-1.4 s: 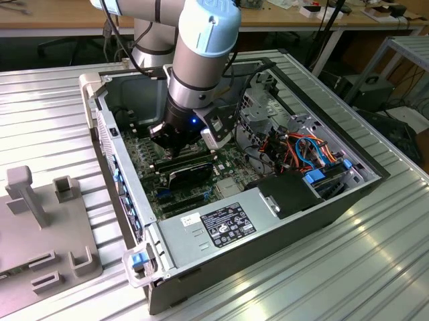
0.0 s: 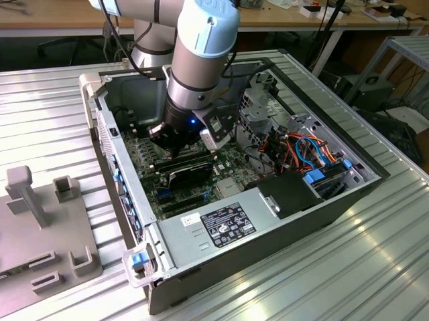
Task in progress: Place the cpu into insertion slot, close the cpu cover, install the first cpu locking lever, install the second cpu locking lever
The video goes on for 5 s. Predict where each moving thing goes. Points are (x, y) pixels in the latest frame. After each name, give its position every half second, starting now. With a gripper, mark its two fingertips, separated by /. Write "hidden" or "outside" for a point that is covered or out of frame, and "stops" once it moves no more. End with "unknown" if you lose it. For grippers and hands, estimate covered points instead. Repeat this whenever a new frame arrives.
gripper: (174, 153)/(174, 153) (171, 154)/(170, 154) (168, 155)/(168, 155) (168, 155)/(168, 155) (168, 155)/(168, 155) (168, 155)/(168, 155) (167, 155)/(167, 155) (166, 155)/(166, 155) (166, 156)/(166, 156) (166, 155)/(166, 155) (167, 152)/(166, 152)

